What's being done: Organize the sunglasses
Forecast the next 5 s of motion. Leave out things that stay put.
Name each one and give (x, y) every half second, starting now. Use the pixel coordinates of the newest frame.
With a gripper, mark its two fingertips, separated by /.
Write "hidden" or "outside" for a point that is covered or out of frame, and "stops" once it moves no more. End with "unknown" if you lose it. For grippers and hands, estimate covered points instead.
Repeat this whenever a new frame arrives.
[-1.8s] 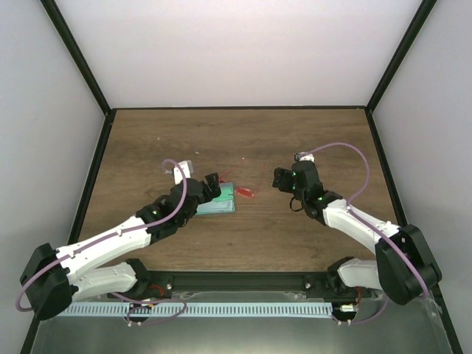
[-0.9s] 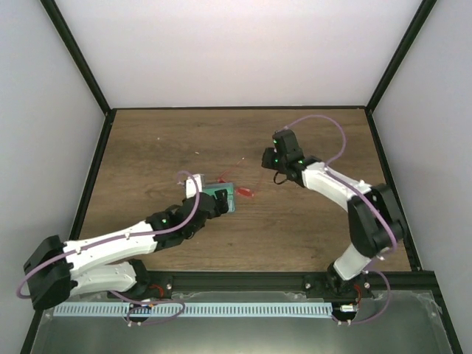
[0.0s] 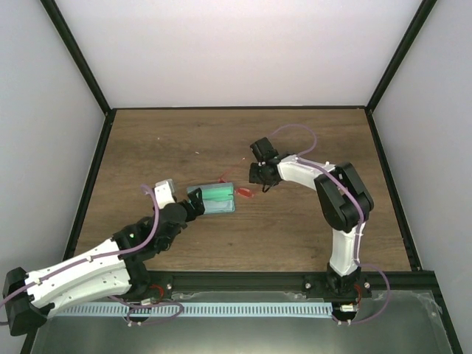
red sunglasses: (238, 184) (238, 184) (247, 184) (256, 183) (262, 183) (264, 184) (269, 188) (273, 191) (275, 194) (282, 196) (281, 201)
robot's left gripper: (175, 196)/(200, 189) (174, 196)/(199, 190) (174, 196)/(199, 190) (173, 196)/(198, 189) (194, 201)/(216, 199) (224, 201)/(246, 202) (240, 189)/(262, 190) (244, 189)/(267, 190) (235, 189)/(261, 189) (198, 192)/(223, 188) (188, 199)/(212, 195)
robot's right gripper: (252, 177)/(263, 179) (253, 181)/(264, 182) (256, 183)/(259, 184) (266, 182)/(266, 182) (284, 180)/(285, 180) (283, 182)/(284, 182) (282, 189)/(283, 189) (276, 196)/(277, 196) (277, 199)/(278, 199) (283, 197)/(284, 197) (284, 202)/(284, 202)

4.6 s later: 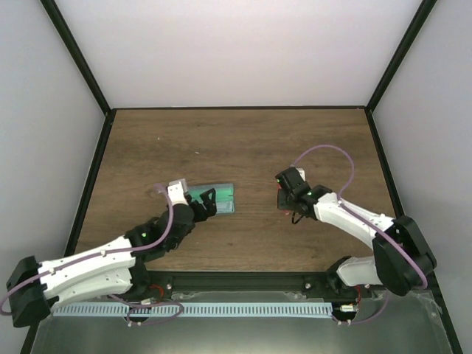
red sunglasses: (284, 198) (280, 202) (276, 206) (276, 206) (275, 205) (275, 205) (275, 205) (277, 205) (280, 210) (282, 219) (282, 223)
green glasses case: (211, 199) (211, 199) (211, 199) (216, 200) (221, 201) (224, 203) stops
robot's left gripper: (190, 194)/(214, 190) (192, 203)/(216, 200) (213, 206)/(237, 204) (239, 203)/(261, 203) (243, 203)/(264, 203) (245, 211)/(268, 213) (250, 209)/(268, 212) (259, 219)/(274, 221) (262, 215)/(278, 217) (270, 211)/(285, 213) (275, 207)/(289, 208)
robot's right gripper: (287, 197)/(288, 197) (282, 204)/(283, 204) (276, 204)/(284, 205) (297, 181)/(298, 181) (301, 184)/(302, 184) (302, 189)/(302, 189) (301, 189)/(301, 189) (300, 189)/(300, 189) (295, 191)/(295, 191) (291, 196)/(291, 196) (288, 199)/(288, 199)

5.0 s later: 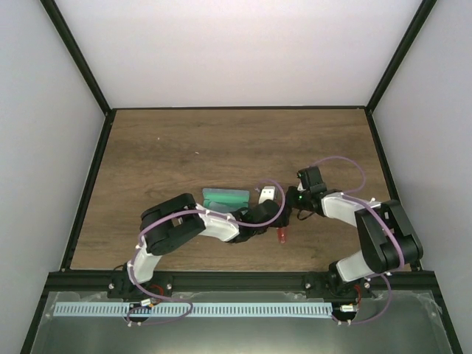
red sunglasses: (282, 223) (282, 222) (279, 222) (279, 222) (279, 222) (279, 222) (279, 222) (279, 222) (279, 222) (279, 222) (273, 215)
robot's left gripper: (275, 207)/(289, 208) (269, 199)/(285, 199) (262, 200)/(280, 202) (261, 189)/(286, 192) (244, 160)/(270, 161) (208, 166)/(234, 165) (187, 173)/(213, 172) stops
robot's right gripper: (288, 199)/(288, 199) (289, 193)/(296, 195) (284, 190)/(308, 196) (288, 187)/(313, 194) (294, 177)/(317, 183) (276, 196)/(299, 199) (268, 197)/(292, 197) (268, 203)/(293, 202) (270, 211)/(295, 209) (271, 216)/(282, 215) (263, 203)/(273, 202)

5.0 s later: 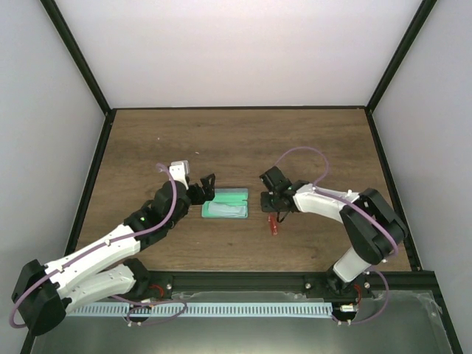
red sunglasses: (273, 215) (273, 215) (273, 215) (274, 216) (279, 219) (286, 223) (288, 225) (280, 223) (276, 221) stops
robot's left gripper: (188, 176)/(214, 175) (201, 186)/(220, 187) (236, 218)/(245, 221) (252, 233)/(261, 236) (260, 224)/(271, 227) (275, 218)/(285, 221) (279, 215)/(290, 218) (265, 214)/(277, 217) (256, 208)/(272, 212) (229, 204)/(248, 208) (193, 200)/(213, 200)
robot's right gripper: (264, 204)/(273, 203) (267, 189)/(284, 190) (293, 186)/(296, 187) (296, 186)/(298, 186) (292, 194)/(293, 194) (287, 197)/(287, 197) (288, 200)/(288, 200) (287, 197)/(290, 198) (287, 195)/(291, 197) (278, 190)/(296, 193) (263, 196)/(287, 193)

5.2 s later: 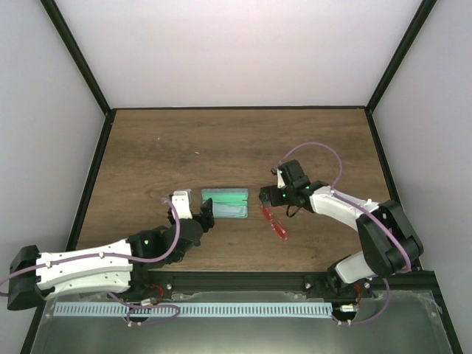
robot's left gripper: (190, 199)/(211, 199) (181, 200)/(202, 199) (178, 201)/(201, 199) (178, 201)/(200, 199) (177, 201)/(200, 199) (178, 201)/(201, 199) (187, 203)/(209, 202) (194, 205)/(215, 205) (198, 210)/(219, 210) stops
robot's right gripper: (259, 197)/(283, 193) (258, 205)/(282, 199) (259, 209)/(284, 203) (259, 214)/(281, 209) (265, 212)/(275, 210) (266, 209)/(271, 208) (260, 211)/(283, 207) (270, 221)/(280, 220) (269, 215)/(277, 215) (271, 211)/(279, 211) (269, 209)/(276, 208)

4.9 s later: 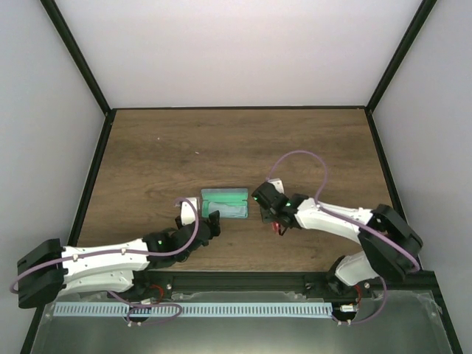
robot's left gripper: (196, 212)/(219, 212) (192, 209)/(214, 209) (190, 209)/(213, 209) (195, 210)/(217, 210) (197, 210)/(219, 211) (197, 210)/(219, 211) (197, 210)/(219, 212) (196, 209)/(218, 210) (189, 207)/(211, 205) stops
robot's right gripper: (269, 208)/(276, 207) (268, 207)/(278, 204) (262, 204)/(276, 202) (278, 217)/(289, 218) (272, 222)/(279, 223) (268, 225)/(278, 225) (272, 226)/(275, 226) (273, 228)/(276, 228) (273, 231)/(277, 231) (285, 229)/(290, 228) (266, 221)/(282, 220)

